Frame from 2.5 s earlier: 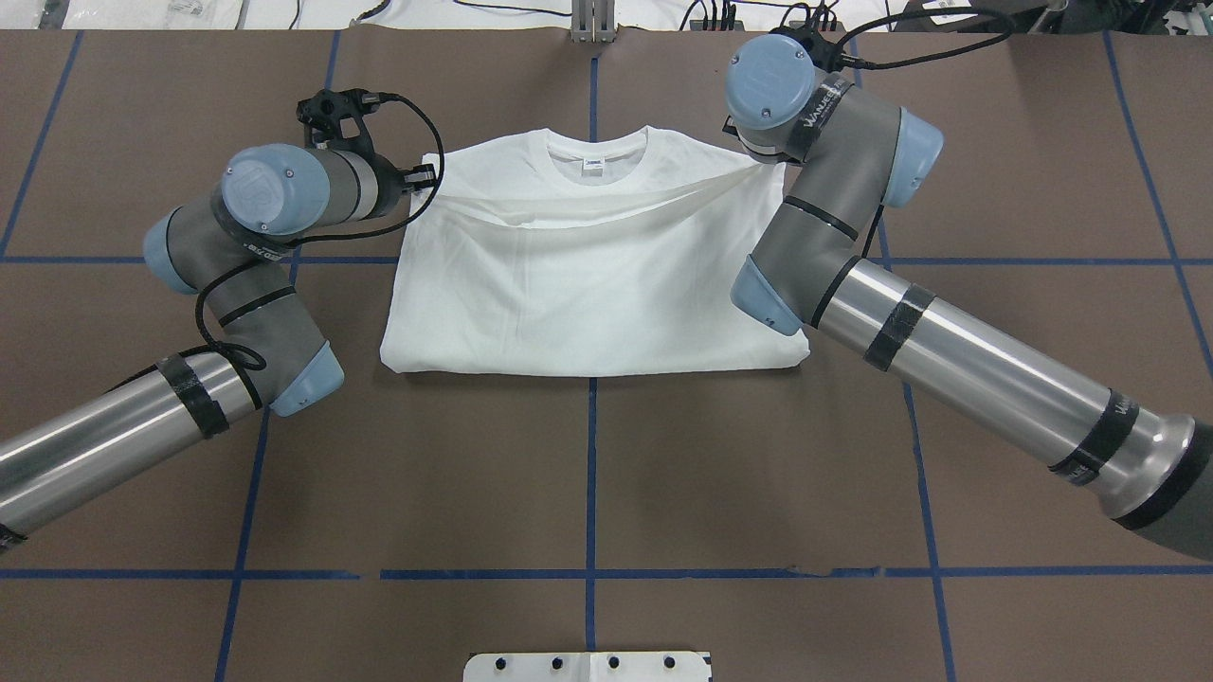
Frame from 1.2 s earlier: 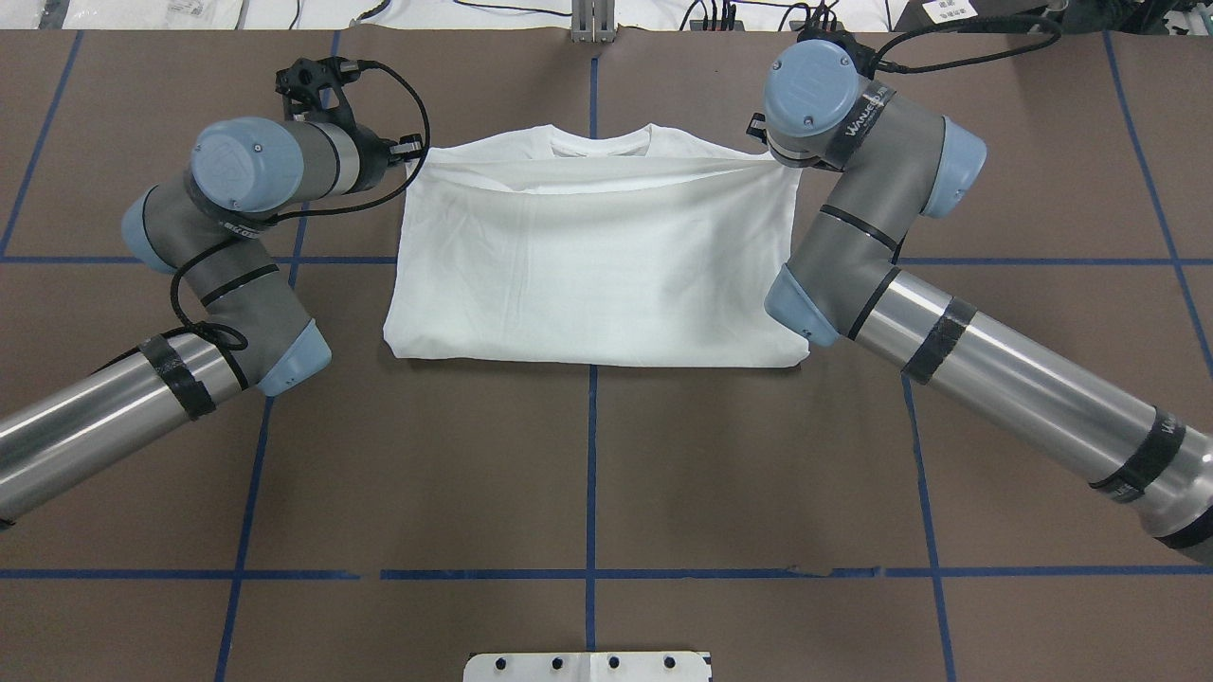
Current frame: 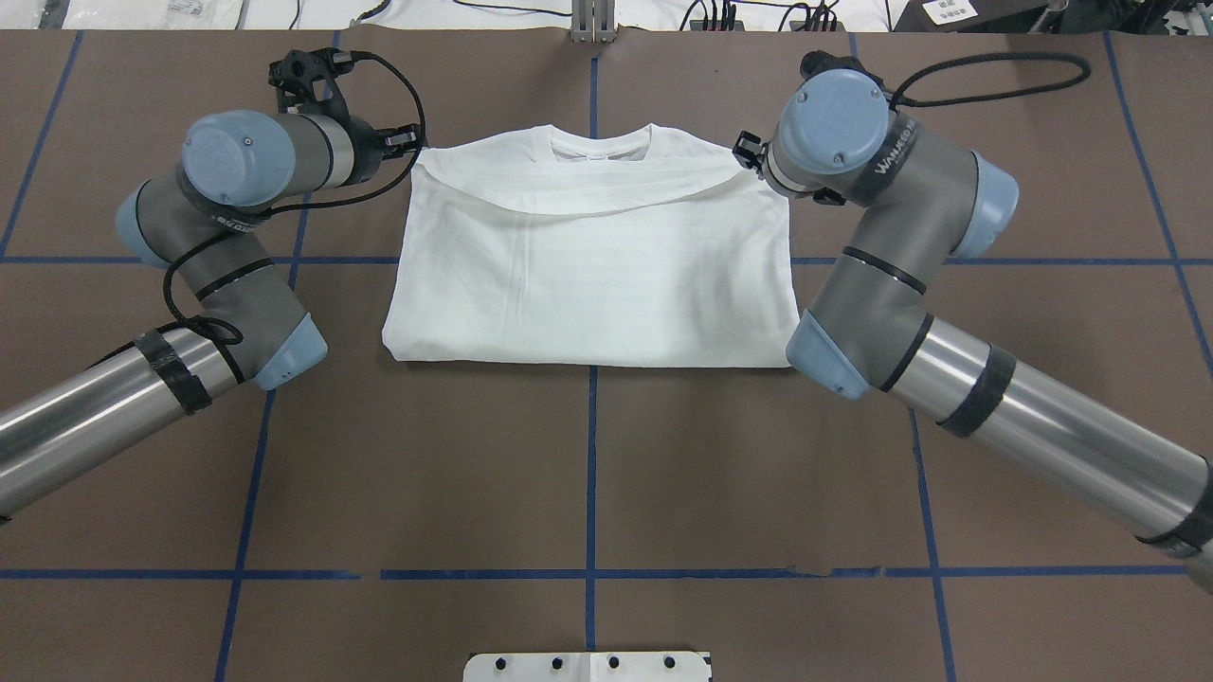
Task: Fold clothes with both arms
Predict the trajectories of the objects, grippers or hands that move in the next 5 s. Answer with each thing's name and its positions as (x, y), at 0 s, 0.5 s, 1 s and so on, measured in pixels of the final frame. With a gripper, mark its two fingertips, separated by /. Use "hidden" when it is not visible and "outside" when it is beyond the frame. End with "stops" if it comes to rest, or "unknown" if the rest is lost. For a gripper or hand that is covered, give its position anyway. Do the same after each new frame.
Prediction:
white T-shirt: (593, 254) (593, 254) (593, 254) (593, 254) (593, 254) (594, 255) (606, 269) (617, 284) (650, 353) (687, 435) (691, 442)
robot's left gripper: (386, 148)/(420, 141) (385, 148)/(419, 141) (385, 148)/(421, 141) (387, 147)/(423, 140) (388, 148)/(423, 140) (391, 144)/(427, 136) (390, 144)/(426, 136) (389, 144)/(425, 136) (387, 150)/(427, 141) (365, 162)/(424, 148) (388, 218)/(443, 195)
robot's right gripper: (756, 218)/(791, 237) (745, 282)/(793, 325) (772, 305)/(817, 347) (769, 311)/(815, 349) (772, 321)/(813, 361) (777, 335)/(804, 363) (788, 351)/(789, 352) (792, 388)/(793, 388) (779, 524)/(780, 525) outside (748, 586)/(819, 629)

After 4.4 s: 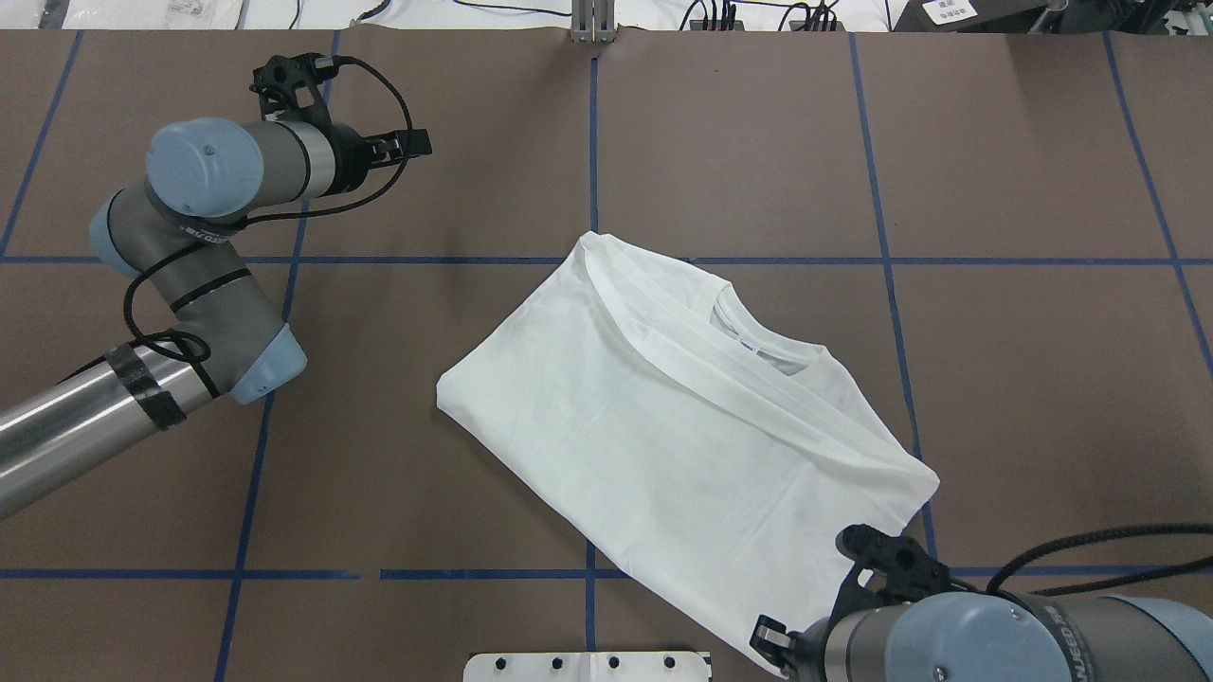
white T-shirt: (686, 434) (690, 441) (692, 443) (692, 443) (692, 443) (691, 442) (674, 430) (610, 372) (591, 335) (588, 324) (586, 320)
robot's left gripper: (368, 160)/(427, 146) (374, 192)/(431, 174) (428, 314)/(477, 278) (453, 410)/(507, 376) (435, 435)/(491, 399) (455, 440)/(492, 418) (463, 391)/(463, 391) (432, 243)/(432, 243) (467, 169)/(467, 168) (481, 143)/(496, 136) (445, 148)/(471, 136)
robot's right gripper: (789, 659)/(791, 660) (765, 643)/(823, 674) (718, 410)/(786, 462) (717, 353)/(782, 405) (714, 345)/(779, 396) (713, 343)/(777, 395) (715, 343)/(779, 394) (714, 344)/(778, 395) (714, 344)/(777, 396) (705, 340)/(768, 390) (677, 322)/(744, 356)

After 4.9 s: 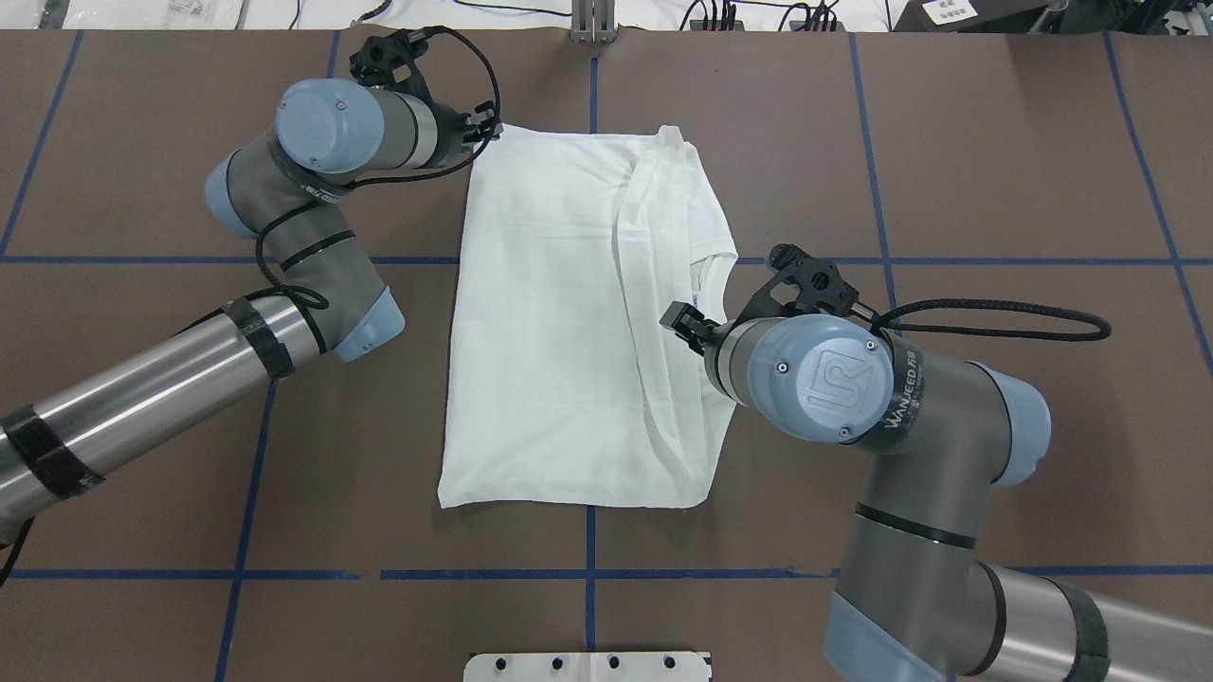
white T-shirt: (586, 320) (586, 320) (586, 320) (586, 320) (589, 320) (611, 317) (622, 316) stops
robot's left gripper: (453, 146)/(480, 135) (385, 168)/(411, 157) (369, 177)/(395, 167) stops
robot's right gripper: (679, 325)/(745, 362) (632, 288)/(700, 306) (603, 252)/(668, 255) (609, 234)/(673, 229) (655, 230)/(717, 221) (730, 244)/(795, 232) (715, 233)/(785, 228) (679, 303)/(748, 330) (676, 393)/(732, 444) (666, 461)/(714, 520) (667, 476)/(711, 531)

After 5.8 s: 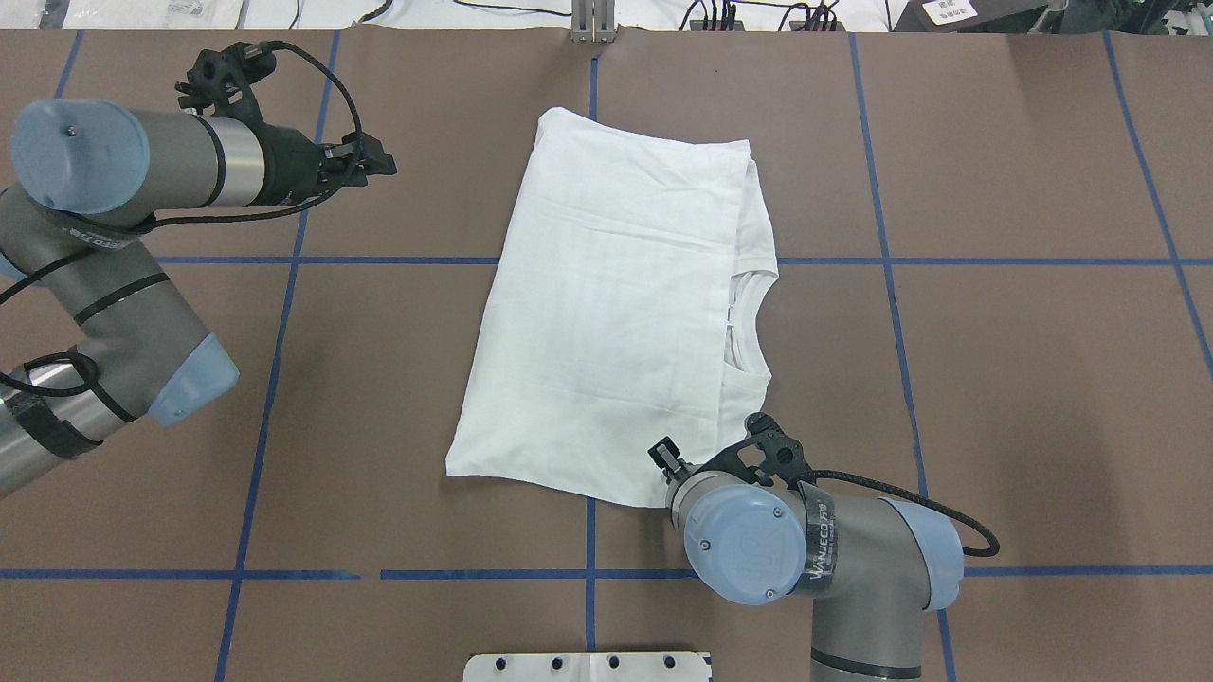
robot's left gripper: (366, 175)/(393, 164) (362, 177)/(389, 166) (357, 179)/(384, 168) (357, 179)/(385, 168) (361, 180)/(388, 167) (421, 269)/(448, 252) (456, 409)/(494, 390) (465, 482)/(506, 463) (468, 504)/(508, 487) (477, 500)/(495, 493) (492, 496)/(493, 495)
robot's right gripper: (675, 470)/(699, 502) (673, 469)/(698, 502) (676, 479)/(682, 487) (680, 473)/(682, 476) (703, 482)/(705, 485) (707, 490)/(709, 494) stops

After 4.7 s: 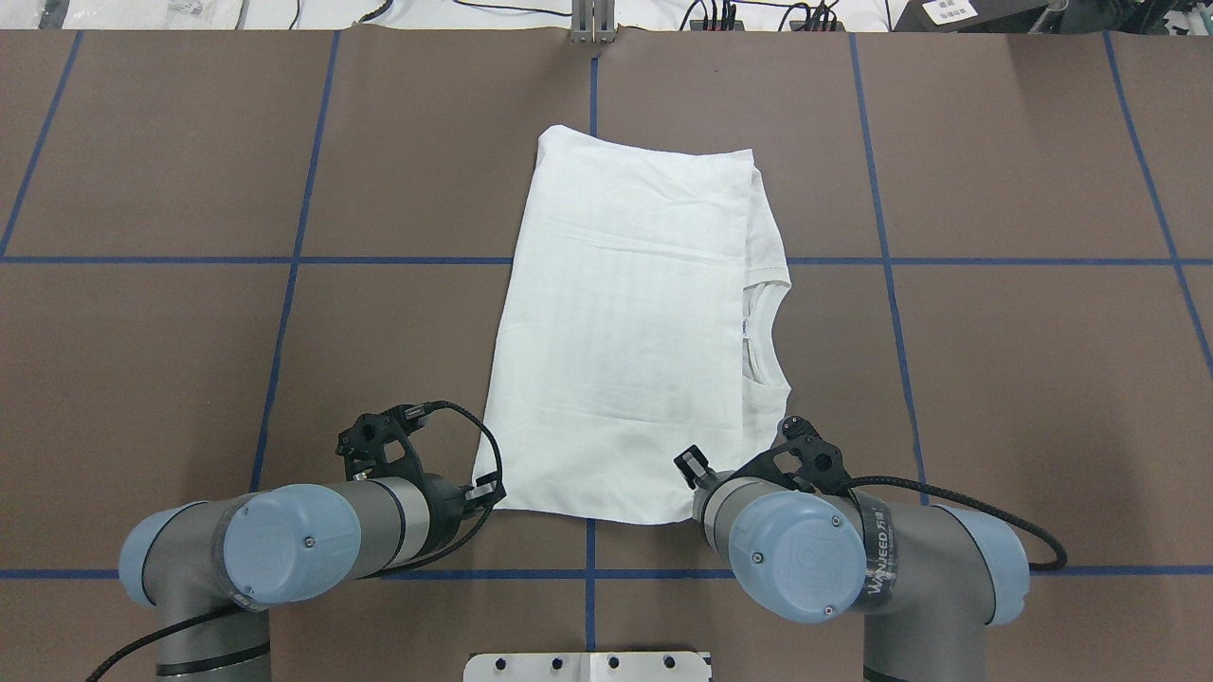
white T-shirt: (633, 330) (634, 338) (633, 375) (630, 397) (630, 382) (632, 356) (633, 329) (633, 318) stops
robot's left gripper: (486, 497)/(488, 496) (495, 496)/(496, 495) (513, 547)/(515, 546) (524, 572)/(525, 571) (526, 459)/(527, 458) (516, 327)/(518, 325) (509, 260)/(510, 259) (458, 203)/(489, 187) (395, 176)/(455, 154) (277, 160)/(342, 161) (61, 117)/(124, 143)
robot's right gripper: (704, 491)/(707, 495) (701, 492)/(704, 495) (704, 512)/(707, 516) (741, 518)/(744, 522) (719, 411)/(722, 415) (708, 304)/(711, 308) (691, 232)/(694, 235) (692, 158)/(728, 178) (801, 100)/(866, 119) (972, 79)/(1042, 90) (1187, 102)/outside

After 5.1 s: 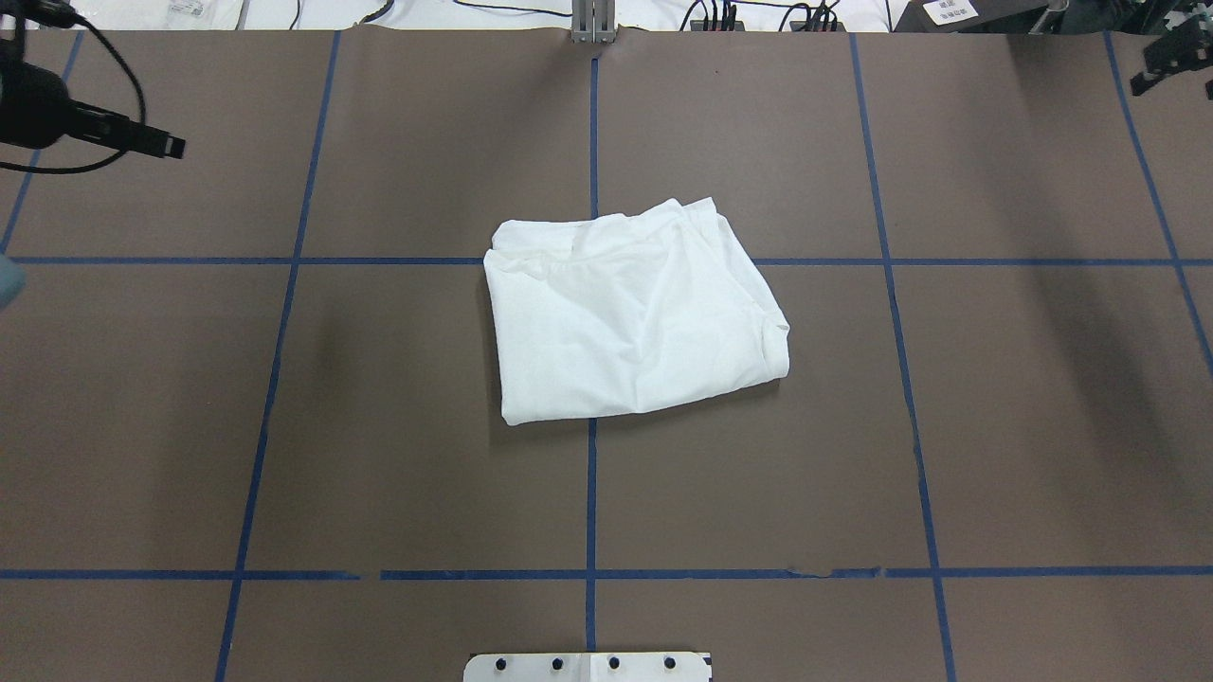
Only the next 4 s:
robot's left gripper: (28, 113)/(92, 142) outside outside outside outside outside outside stops

